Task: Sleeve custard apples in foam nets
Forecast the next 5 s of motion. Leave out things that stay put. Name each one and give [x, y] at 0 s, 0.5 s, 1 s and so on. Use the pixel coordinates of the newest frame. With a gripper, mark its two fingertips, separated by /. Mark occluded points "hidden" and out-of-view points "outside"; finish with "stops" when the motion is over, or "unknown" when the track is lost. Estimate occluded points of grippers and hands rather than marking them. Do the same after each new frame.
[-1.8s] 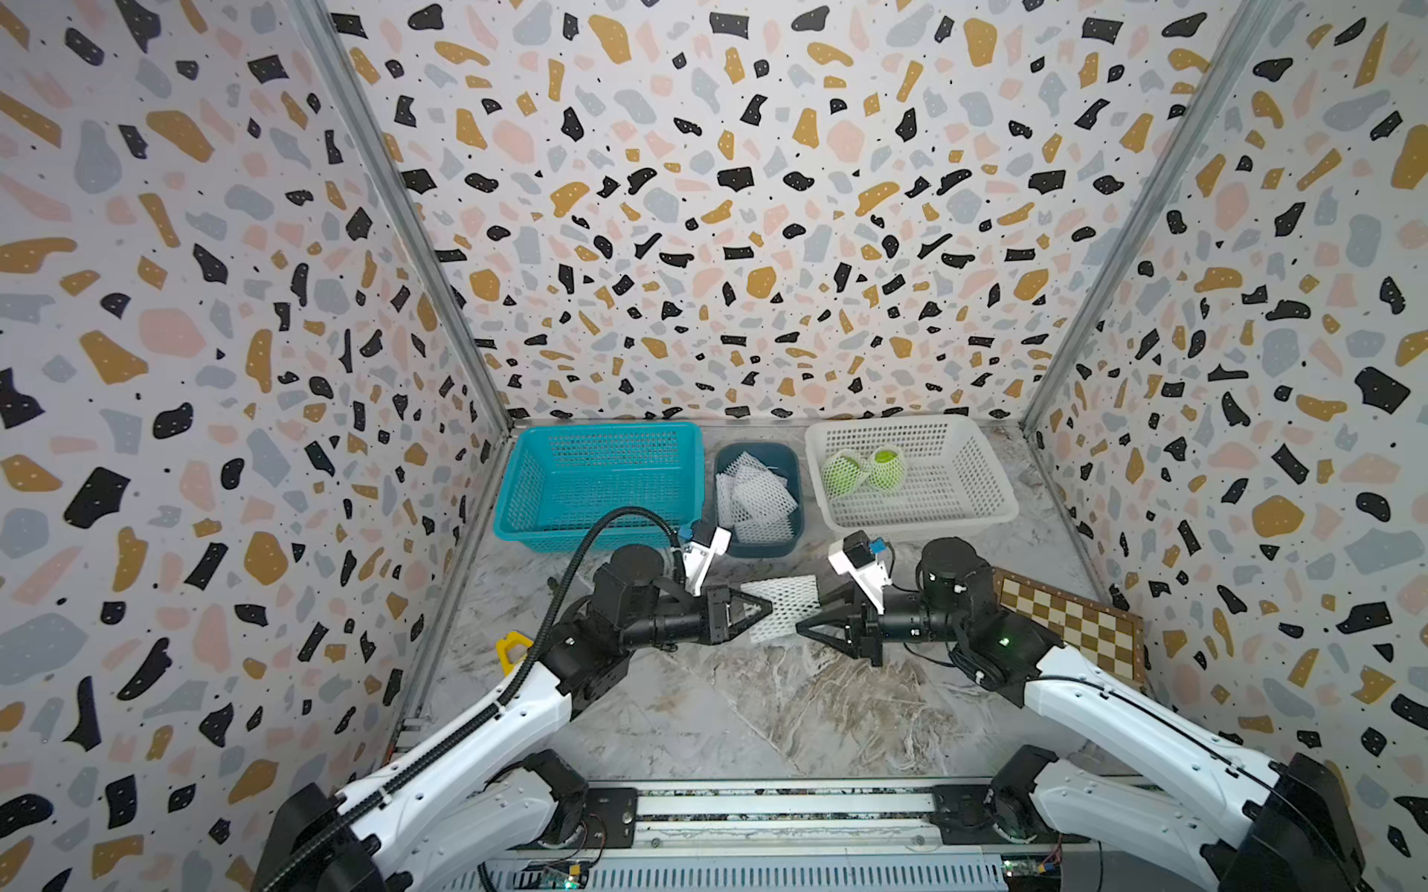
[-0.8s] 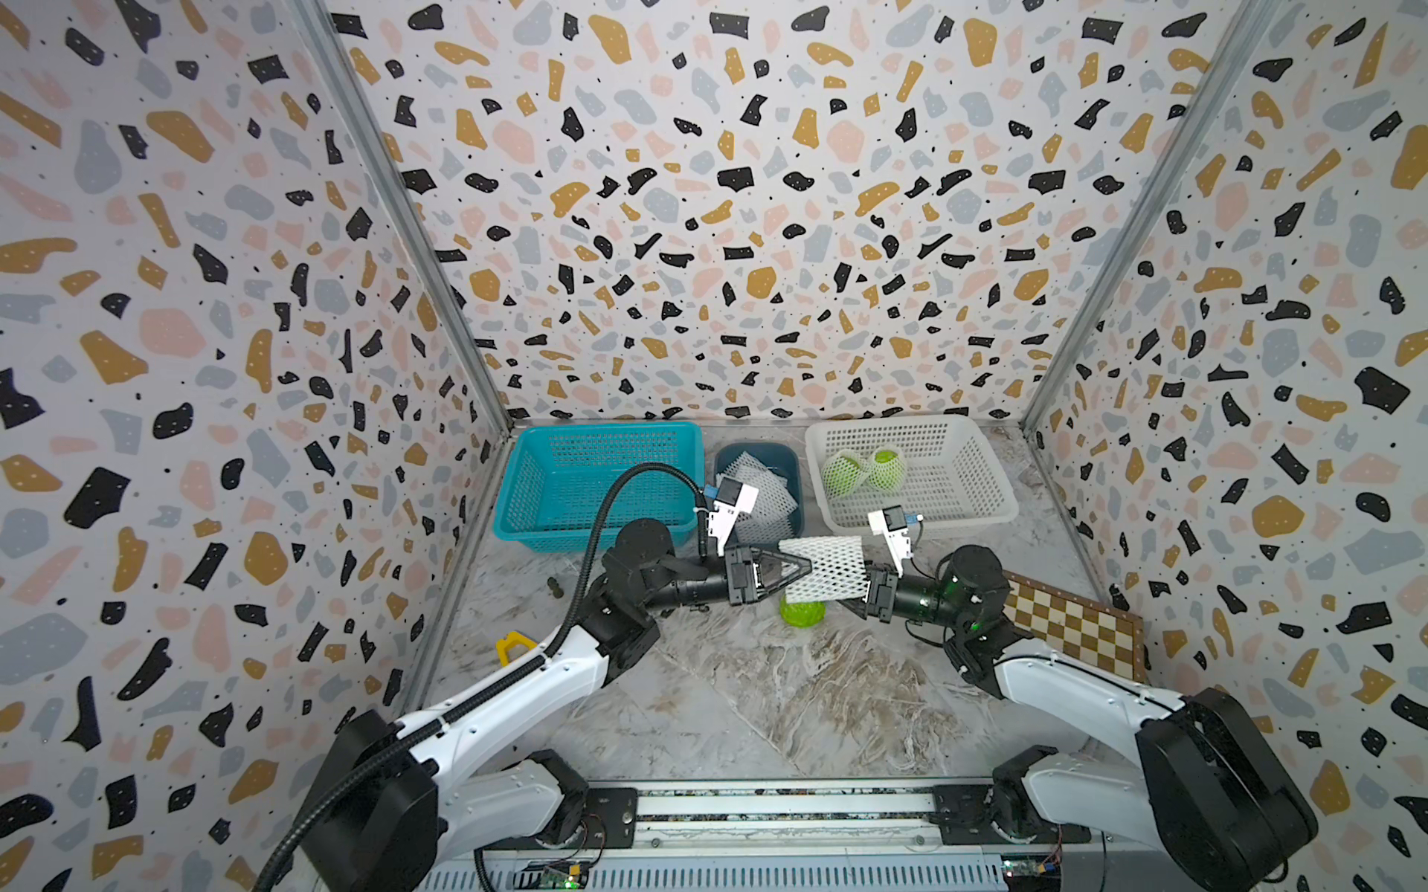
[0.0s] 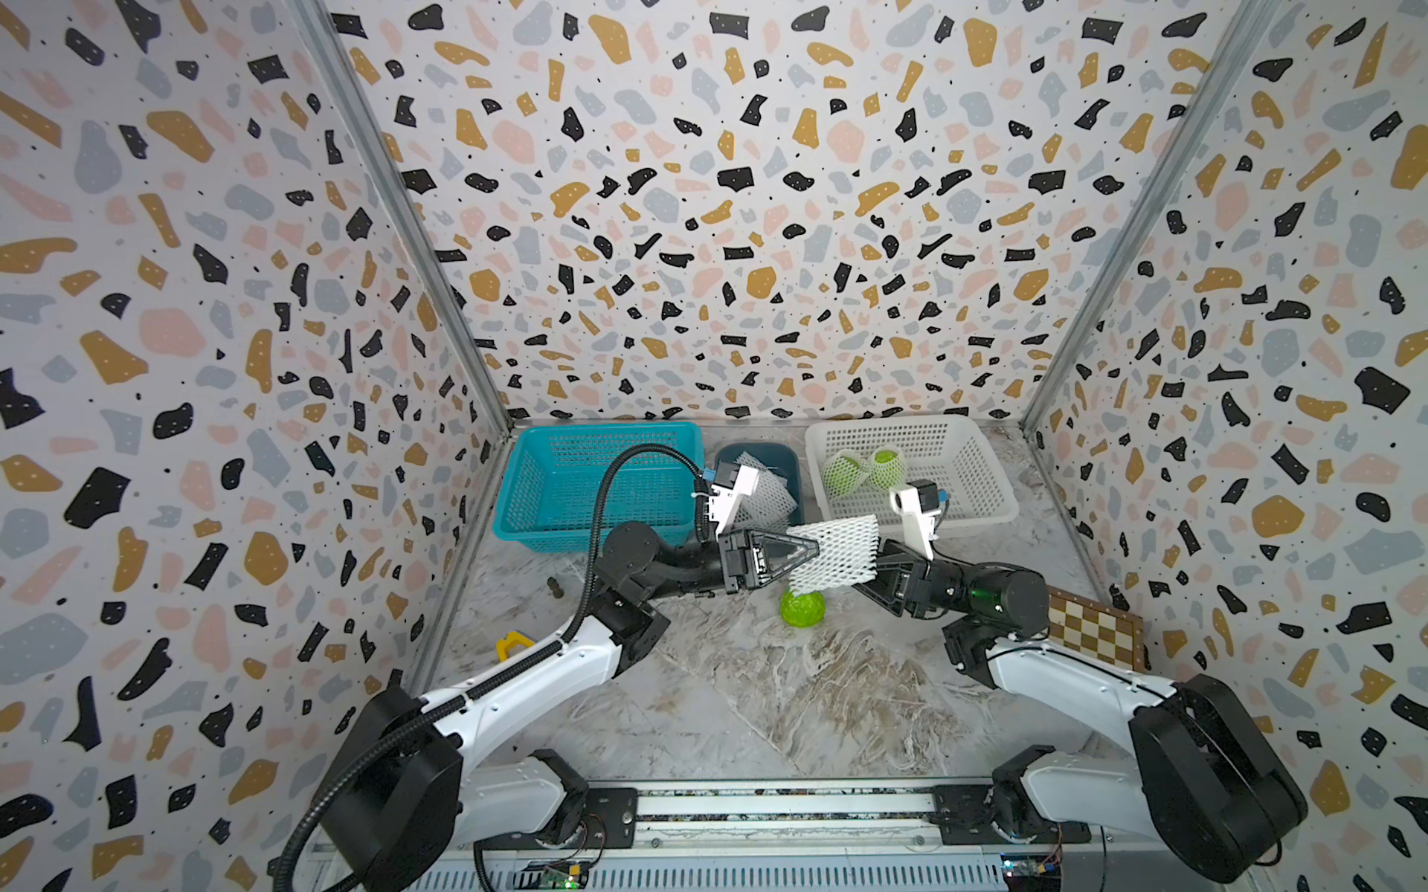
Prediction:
white foam net: [832, 553] [827, 549] [819, 553] [811, 558] [801, 574] [794, 588] [795, 584] [799, 571] [801, 568] [800, 578] [793, 589]
robot's left gripper: [818, 548]/[818, 548] [822, 540]/[822, 540] [814, 542]/[814, 542] [801, 554]/[801, 555] [783, 565]/[783, 566] [783, 579]/[783, 579] [781, 581]/[781, 581] [782, 583]/[783, 584] [777, 592]/[785, 596] stops
robot's right gripper: [841, 569]/[822, 553] [827, 572]/[803, 555] [807, 563]/[789, 557] [818, 559]/[799, 551] [853, 562]/[842, 543] [822, 573]/[822, 557] [823, 577]/[824, 562] [813, 585]/[813, 582] [812, 574]/[813, 572] [814, 581]/[814, 579] [806, 593]/[806, 591]

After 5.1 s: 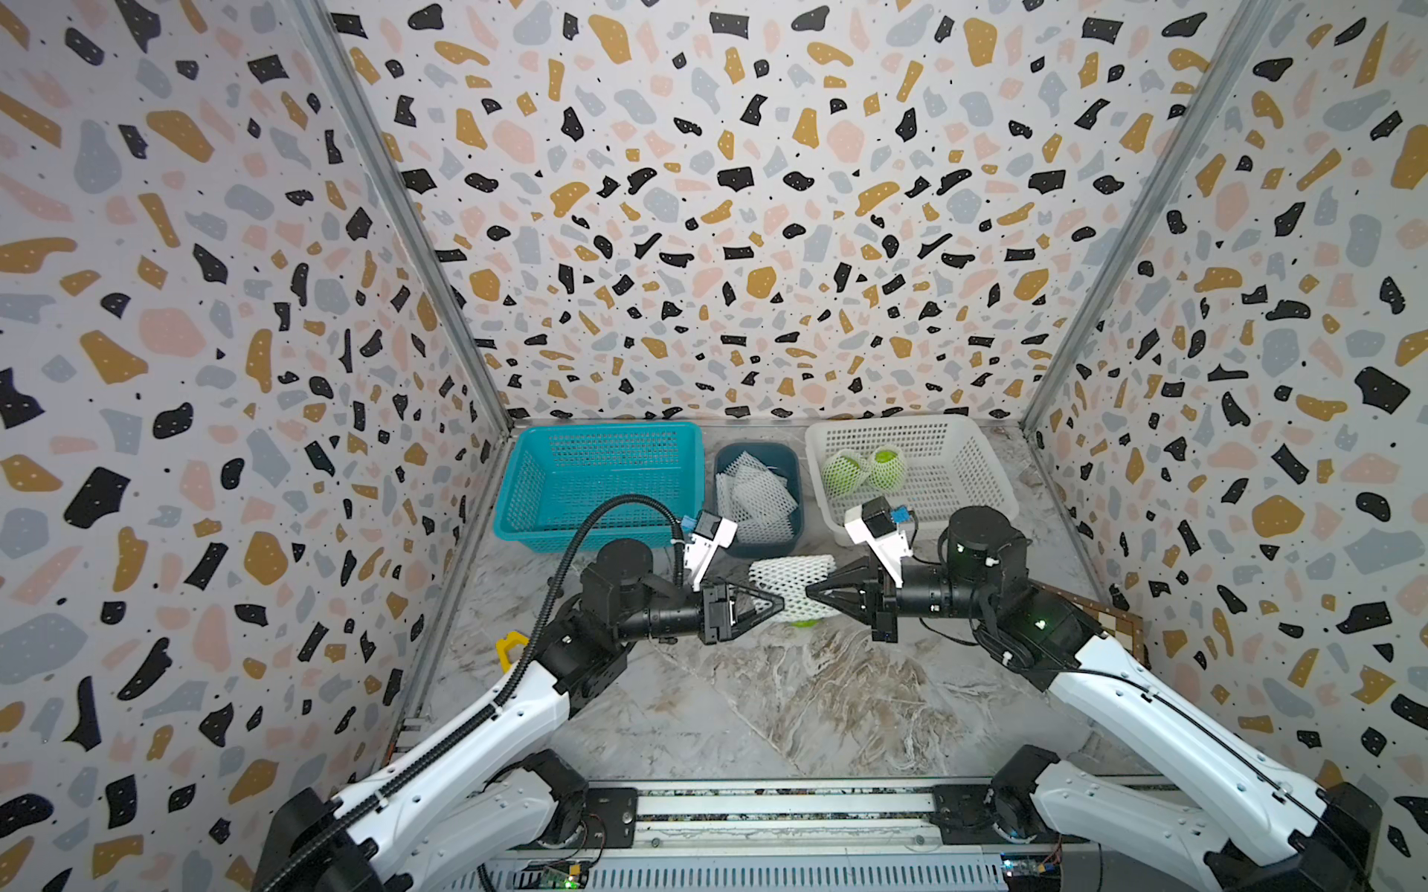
white foam net: [792, 589] [794, 589] [793, 584] [797, 572] [814, 570] [822, 556] [811, 553] [806, 549] [796, 552] [795, 574] [790, 584]
robot's left gripper: [776, 600]/[782, 603] [772, 600]/[779, 603] [777, 599]/[777, 599] [778, 580]/[778, 580] [808, 564]/[808, 565] [805, 561]/[805, 562] [796, 567]/[796, 567] [789, 559]/[789, 560] [784, 565]/[784, 566] [780, 583]/[781, 583] [780, 584]/[781, 585]
robot's right gripper: [806, 592]/[806, 590] [805, 593]/[806, 591] [802, 599]/[806, 579] [856, 552]/[872, 539] [814, 575]/[813, 566] [830, 566]/[816, 551] [813, 577]/[795, 558] [796, 581]/[780, 568] [818, 579]/[795, 561] [826, 568]/[805, 559] [816, 599]/[793, 591]

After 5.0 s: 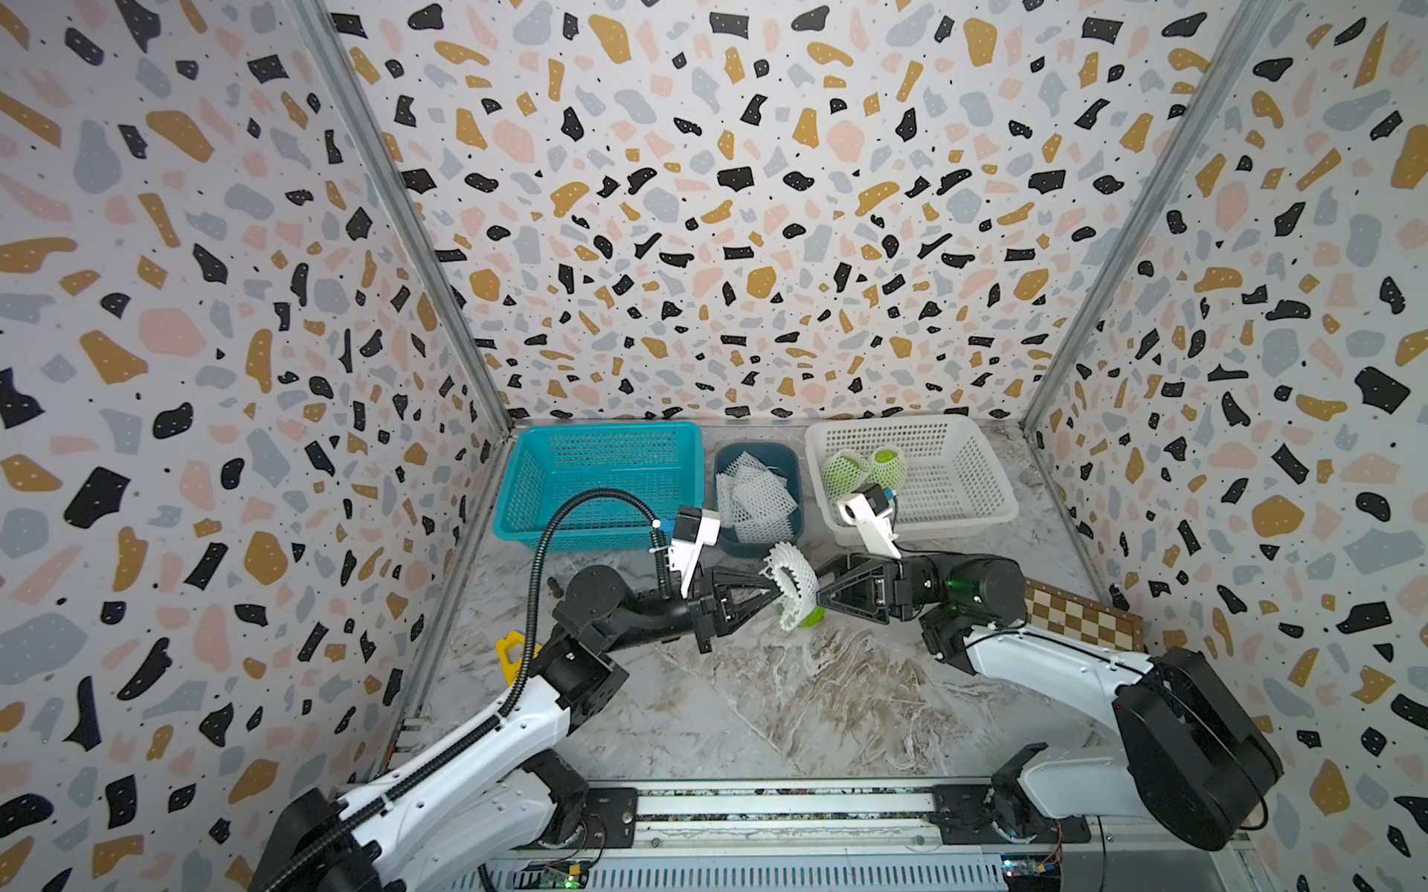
white foam net: [790, 584] [797, 581] [797, 584] [797, 584] [803, 566] [808, 560] [810, 559] [810, 563] [808, 568] stops
robot's right gripper: [817, 595]/[794, 588] [822, 584]/[800, 577] [826, 567]/[813, 565] [822, 569]/[821, 569] [838, 557]/[838, 557] [846, 554]/[845, 554] [848, 557]/[848, 557] [844, 565]/[844, 565] [838, 575]/[838, 575] stops

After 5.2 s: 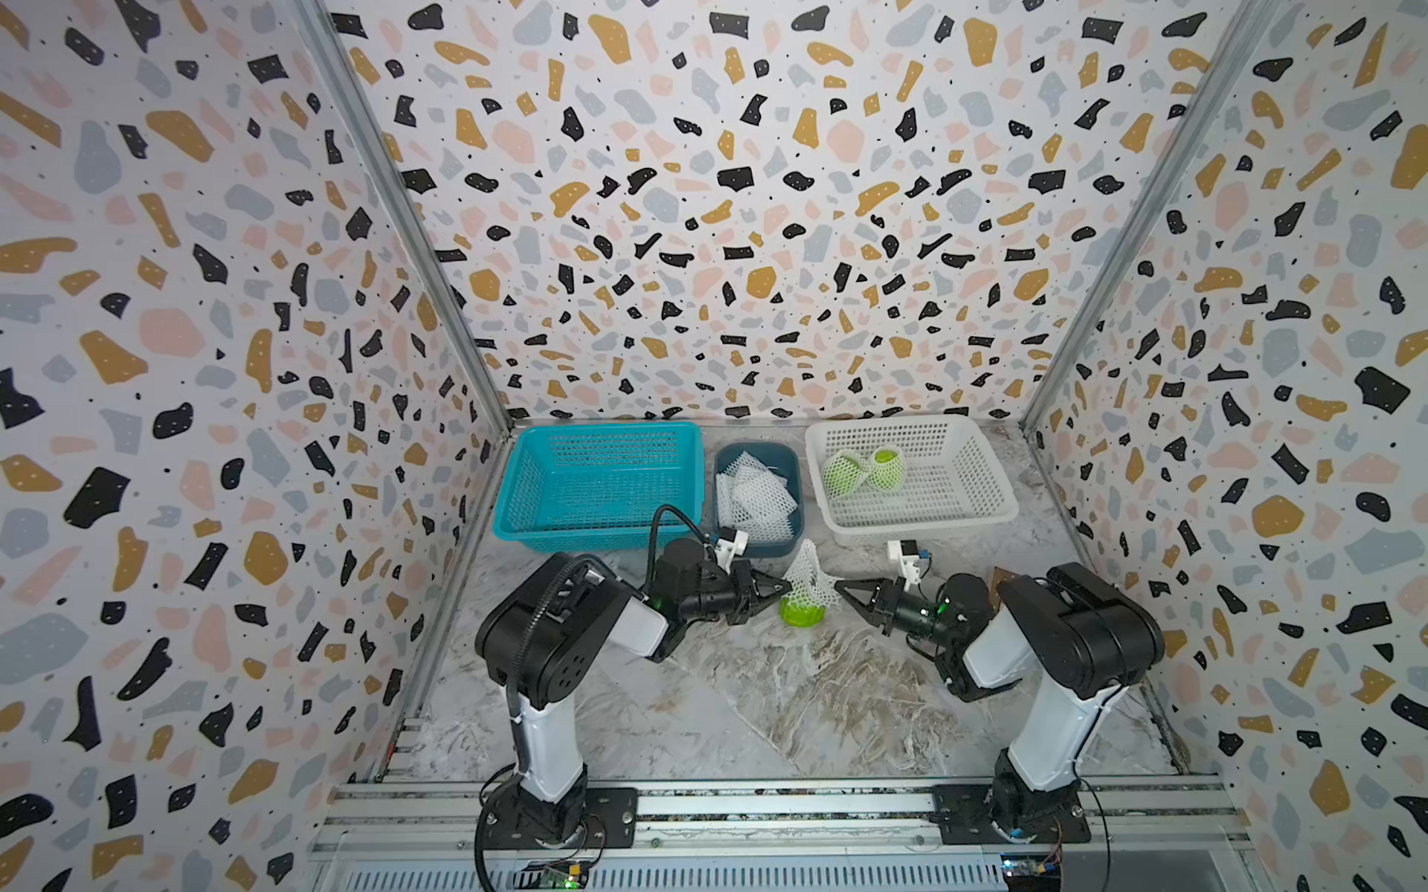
robot's left gripper: [791, 590]/[792, 590] [794, 591]/[794, 591] [791, 602]/[791, 601] [789, 605]/[789, 604] [786, 611]/[786, 610] [784, 617]/[785, 617] [785, 622]/[785, 621] [781, 624]/[781, 623] [778, 625]/[782, 620] [774, 627]/[781, 619] [762, 635]/[774, 622]
robot's right gripper: [837, 585]/[837, 585] [837, 590]/[838, 591] [835, 595]/[835, 596] [834, 591]/[834, 592] [834, 596]/[834, 596] [833, 606]/[833, 606] [829, 604]/[830, 605] [825, 604]/[826, 604] [826, 597]/[832, 601] [835, 592]/[846, 599] [839, 588]/[872, 600]

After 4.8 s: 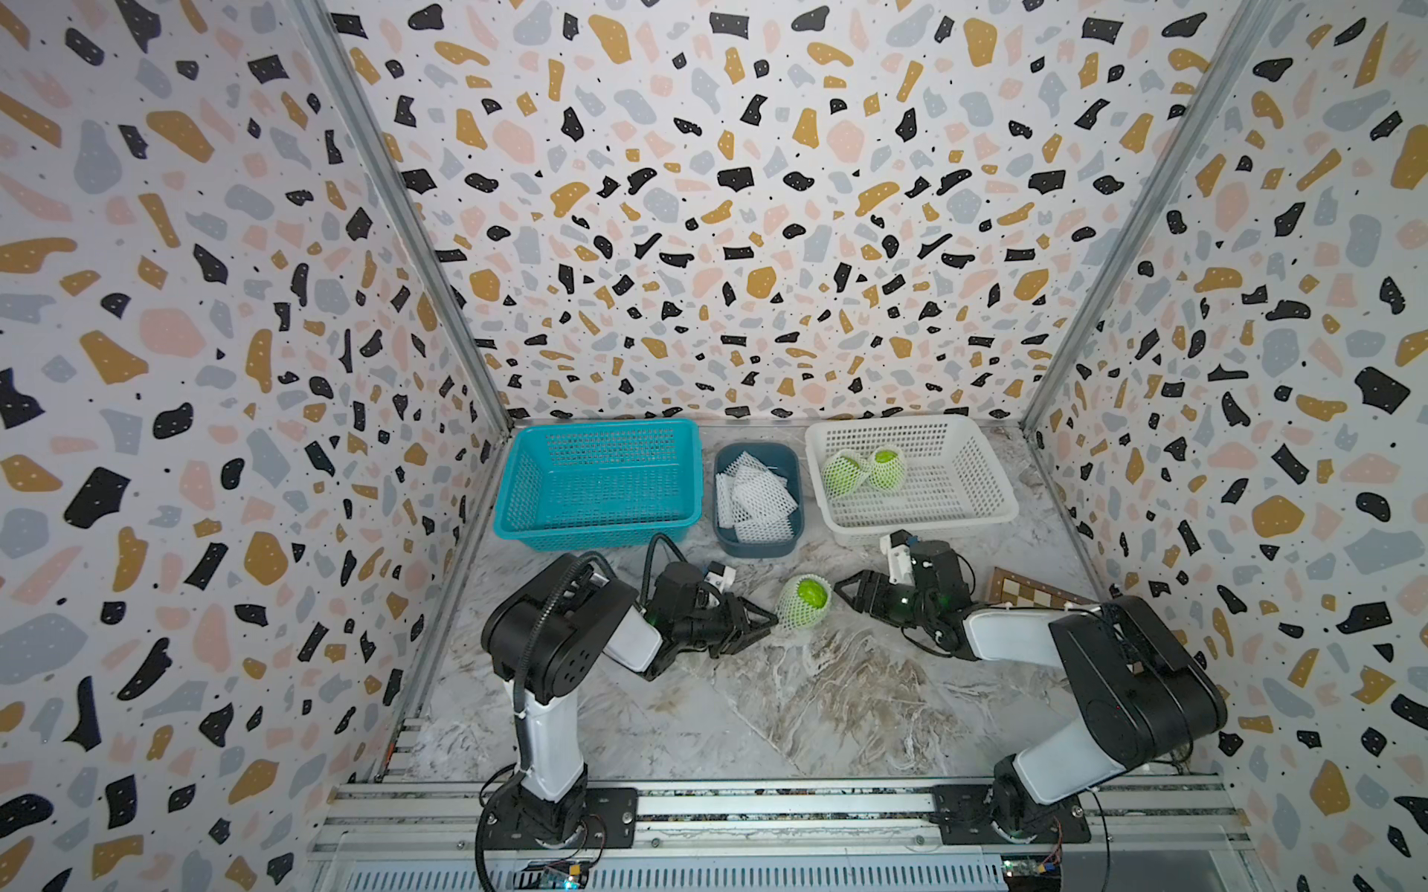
green custard apple: [808, 598] [808, 598] [808, 598] hidden hidden hidden hidden hidden [799, 578] [809, 601] [819, 624]
robot's left gripper: [769, 631]/[777, 622] [744, 631]/[765, 617] [703, 638]/[732, 627] [697, 646]/[728, 635] [696, 649]/[727, 638] [695, 653]/[725, 642] [694, 656]/[725, 644] [695, 656]/[726, 643] [693, 626]/[724, 614] [721, 579]/[735, 578] [753, 591]/[761, 590]
robot's right gripper: [837, 587]/[859, 598] [822, 576]/[866, 579] [785, 597]/[833, 588] [779, 601]/[827, 590] [780, 605]/[824, 592] [777, 612]/[821, 596] [775, 615]/[818, 600] [778, 621]/[817, 605] [778, 595]/[806, 577] [808, 629]/[812, 582] [799, 659]/[797, 606]

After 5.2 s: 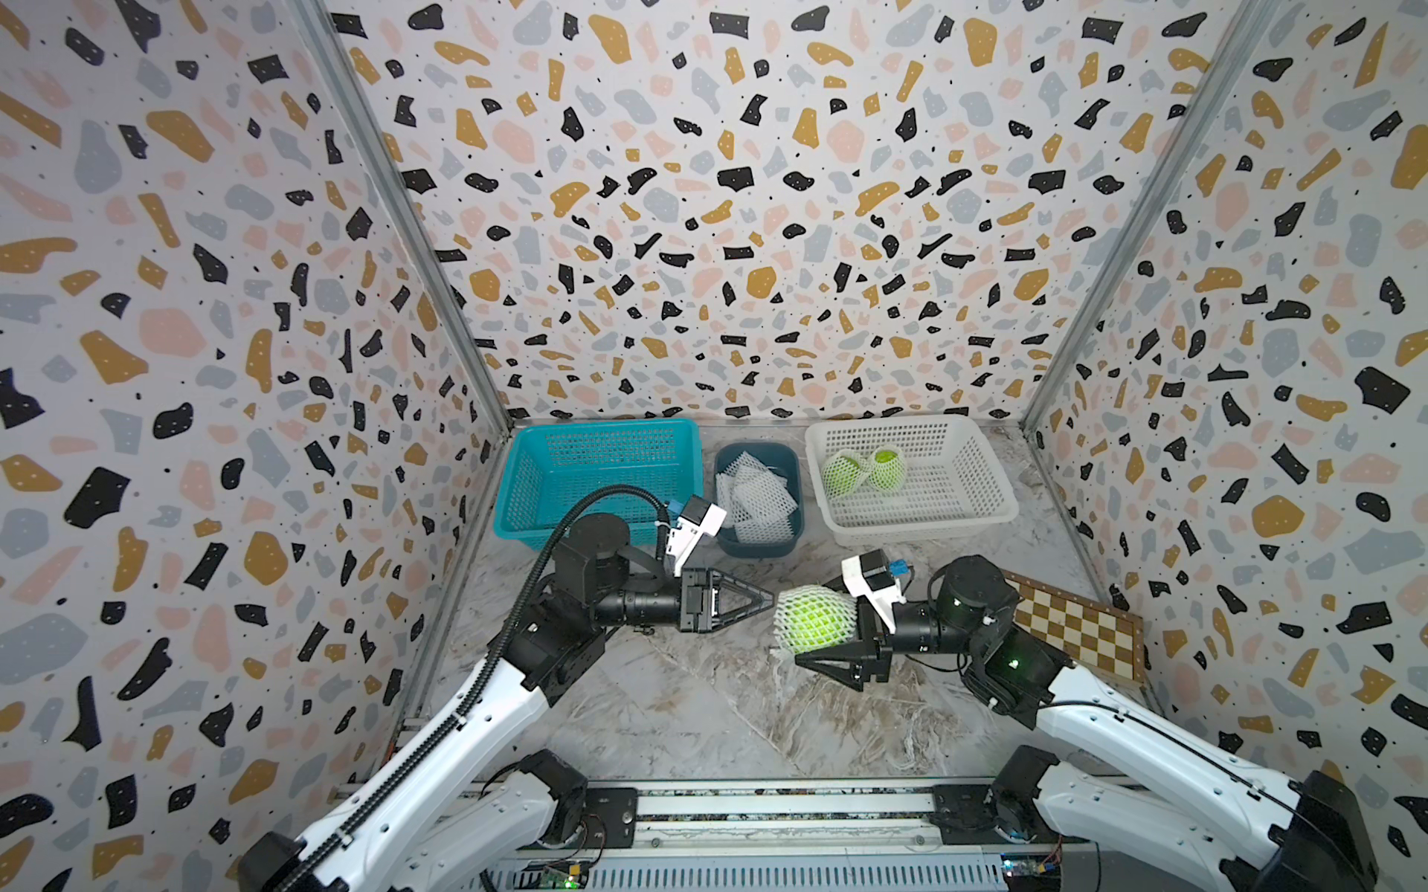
white foam net: [814, 622] [810, 624] [810, 622] [815, 614] [820, 606] [838, 559] [868, 497] [881, 478] [868, 483] [861, 492] [856, 500]
green custard apple: [817, 624] [812, 627] [812, 624] [820, 616] [826, 608] [843, 563] [869, 499] [881, 478] [868, 483] [861, 492] [856, 500]
robot's left gripper: [763, 600]/[772, 600] [781, 606]/[787, 606] [786, 606]/[787, 606] [783, 605]/[783, 605] [776, 604]/[783, 604] [721, 587]/[743, 581] [702, 599]/[735, 593] [696, 602]/[732, 596] [694, 609]/[732, 601] stops
robot's right gripper: [796, 659]/[793, 605] [792, 663]/[789, 609] [791, 659]/[790, 607] [802, 643]/[803, 593] [803, 643]/[803, 593] [812, 605]/[823, 566] [849, 491]/[879, 484] [862, 462]/[896, 468] [849, 489]/[883, 495] [840, 496]/[873, 500] [836, 507]/[870, 510]

